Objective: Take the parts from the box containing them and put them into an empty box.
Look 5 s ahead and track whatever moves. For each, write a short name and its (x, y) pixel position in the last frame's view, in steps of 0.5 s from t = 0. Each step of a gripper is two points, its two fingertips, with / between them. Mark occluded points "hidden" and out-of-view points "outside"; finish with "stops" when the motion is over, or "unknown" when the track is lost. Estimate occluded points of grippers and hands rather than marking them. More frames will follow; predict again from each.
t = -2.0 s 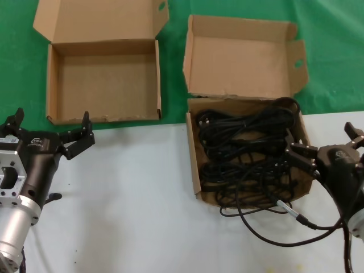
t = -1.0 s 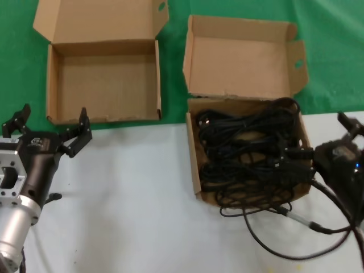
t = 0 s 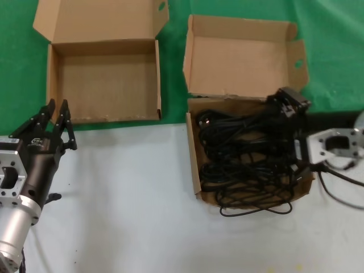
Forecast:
bundled black power cable: (249, 122) (248, 122) (243, 121) (243, 124) (242, 118) (241, 109) (192, 77) (126, 55) (114, 53) (115, 56) (116, 59)
robot's right gripper: (273, 164)/(262, 107) (254, 149)/(242, 102) (242, 137)/(235, 107) (241, 132)/(239, 122) (252, 122)/(250, 114) (251, 122)/(250, 113) (194, 86)/(193, 76) (123, 62)/(121, 53) (109, 48)/(107, 36) (131, 40)/(129, 16) (193, 45)/outside

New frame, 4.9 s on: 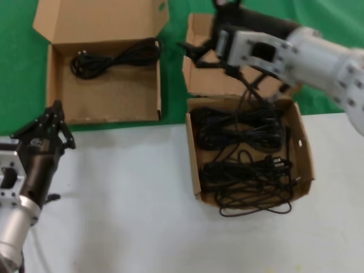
robot's left gripper: (56, 101)/(60, 101) (56, 101)/(60, 101) (53, 102)/(62, 102) (41, 104)/(69, 105) (27, 109)/(77, 110) (19, 112)/(80, 114) (16, 114)/(80, 116) stops
robot's right gripper: (180, 39)/outside (218, 64)/outside (211, 75)/(246, 9) (212, 83)/(257, 25) (225, 90)/(279, 46) (248, 103)/(307, 74) (276, 124)/(335, 112) (281, 128)/(340, 118) stops

